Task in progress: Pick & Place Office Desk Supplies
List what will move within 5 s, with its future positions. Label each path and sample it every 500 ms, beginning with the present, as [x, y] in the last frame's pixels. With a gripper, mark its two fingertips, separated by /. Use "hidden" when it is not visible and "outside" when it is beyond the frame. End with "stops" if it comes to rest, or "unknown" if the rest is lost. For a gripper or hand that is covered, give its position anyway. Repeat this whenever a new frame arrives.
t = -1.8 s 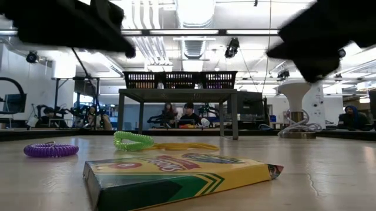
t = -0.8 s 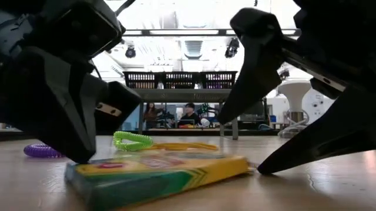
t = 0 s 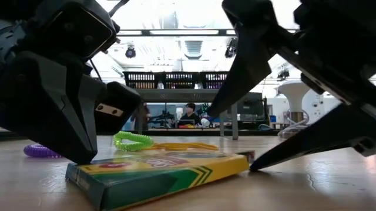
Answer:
yellow and green crayon box: [157, 175] [172, 149] [189, 108] [203, 78] [205, 88] [199, 77] [187, 53] [176, 28] [160, 37] [146, 58] [143, 66]
robot's left gripper: [83, 183]/[82, 183] [112, 165]/[110, 165] [140, 138]/[139, 138] [170, 61]/[167, 56] [191, 94]/[184, 71] [199, 101]/[190, 80] [191, 94]/[189, 91] [181, 53]/[179, 50] [152, 20]/[153, 19] [144, 57]/[146, 56] [142, 67]/[144, 66]
robot's right gripper: [245, 185]/[209, 134] [215, 172]/[192, 132] [200, 142]/[195, 131] [216, 81]/[213, 76] [216, 84]/[214, 80] [210, 84]/[208, 80] [206, 100]/[199, 88] [223, 90]/[211, 54] [234, 93]/[234, 69] [237, 96]/[238, 75] [238, 95]/[238, 77]

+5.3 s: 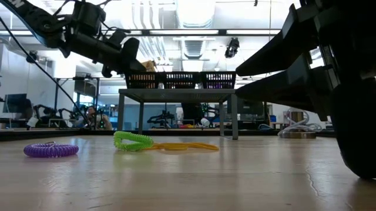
yellow and green crayon box: [143, 73] [143, 74] [143, 75] [144, 76] [144, 77] [144, 74] [145, 61] [144, 60] [149, 63] [147, 71] [144, 73]
robot's left gripper: [144, 71]/[147, 70] [147, 65]/[151, 62] [148, 66]/[153, 66] [152, 62]/[157, 63] [153, 66]/[157, 67] [155, 74]/[157, 75] [152, 53]/[153, 53] [146, 50]/[146, 49] [150, 53]/[150, 53] [152, 63]/[154, 62] [145, 63]/[149, 63]
robot's right gripper: [238, 95]/[238, 78] [237, 95]/[237, 79] [235, 96]/[236, 80] [237, 99]/[238, 83] stops

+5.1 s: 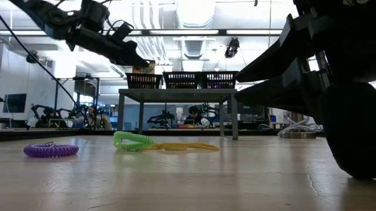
green spiral wrist coil: [133, 141] [133, 141] [133, 141] [133, 141] [133, 141] [133, 141] [151, 120] [181, 85] [205, 57] hidden hidden
robot's left gripper: [146, 65]/[149, 65] [151, 58]/[151, 58] [149, 62]/[150, 64] [148, 36]/[150, 38] [104, 49]/[98, 47] [76, 71]/[65, 68] [77, 69]/[67, 66] [77, 70]/[67, 66] [77, 71]/[67, 68] stops
robot's right gripper: [235, 101]/[236, 85] [235, 101]/[236, 85] [235, 101]/[236, 85] [235, 101]/[236, 85] [200, 138]/[202, 127] [144, 126]/[152, 124] [130, 147]/[136, 142] [151, 48]/[152, 47] [209, 67]/[210, 67] [212, 72]/[216, 73] [199, 39]/[204, 40]

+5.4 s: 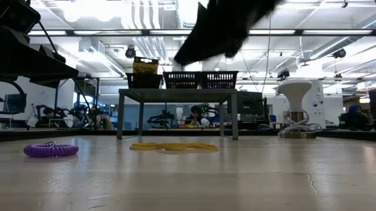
yellow rubber band: [189, 147] [189, 147] [188, 99] [186, 39] [177, 72] [181, 126] [180, 148] stops
yellow rubber band: [168, 145] [168, 145] [169, 95] [170, 34] [153, 64] [165, 122] [171, 145] [172, 145] [171, 136] [171, 91] [170, 46]
robot's left gripper: [77, 74]/[67, 70] [76, 75]/[67, 71] [76, 78]/[66, 74] [76, 79]/[66, 76] [76, 81]/[66, 77] [76, 77]/[67, 72] [85, 57]/[76, 51] [132, 78]/[126, 75] [152, 132]/[150, 135] [152, 145]/[151, 146] [161, 82]/[161, 82]
robot's right gripper: [178, 61]/[182, 63] [153, 141]/[161, 136] [165, 129]/[165, 129] [166, 18]/[166, 18] [169, 24]/[169, 24] [172, 131]/[172, 131] [178, 132]/[181, 131] [231, 96]/[233, 97] [245, 107]/[245, 109] [243, 103]/[243, 104] [244, 104]/[243, 105]

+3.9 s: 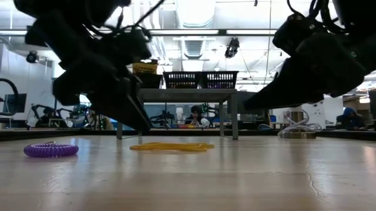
yellow rubber band: [172, 145] [171, 100] [170, 55] [178, 16] [179, 36] [171, 59] hidden hidden hidden hidden hidden
robot's left gripper: [151, 129]/[148, 133] [151, 145]/[150, 147] [157, 106]/[157, 106] outside [177, 28]/[177, 28] [175, 50]/[176, 49] [167, 40]/[170, 38] [125, 46]/[118, 43] [102, 57]/[93, 54] [103, 57]/[94, 54] [98, 70]/[89, 68]
robot's right gripper: [243, 107]/[243, 109] [243, 102]/[242, 103] [244, 104]/[243, 105] [244, 104]/[244, 105] [245, 107]/[245, 108] [245, 107]/[245, 108] [245, 108]/[245, 109] [218, 114]/[219, 114] [142, 118]/[151, 120] [126, 123]/[136, 123] [146, 145]/[155, 144]

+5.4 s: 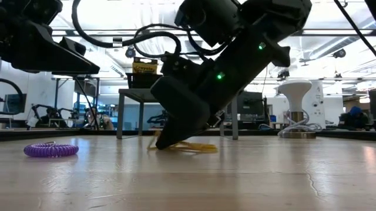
yellow rubber band: [180, 147] [176, 147] [172, 147] [172, 147] [172, 147] [172, 147] [172, 147] [172, 147] [173, 146] [176, 146] [175, 134]
robot's left gripper: [99, 71]/[90, 69] [99, 71]/[90, 69] [100, 69]/[92, 67] [100, 70]/[92, 68] [100, 70]/[92, 68] [100, 70]/[92, 68] [102, 66]/[94, 63] [117, 71]/[109, 72] [137, 105]/[134, 108] [136, 107]/[133, 110] [143, 90]/[138, 91]
robot's right gripper: [161, 147]/[164, 146] [181, 71]/[181, 71] outside [178, 42]/[178, 42] [181, 64]/[183, 65] [165, 42]/[168, 45] [217, 83]/[216, 84] [225, 119]/[225, 121] [199, 131]/[205, 128] [198, 152]/[203, 150] [205, 125]/[205, 125]

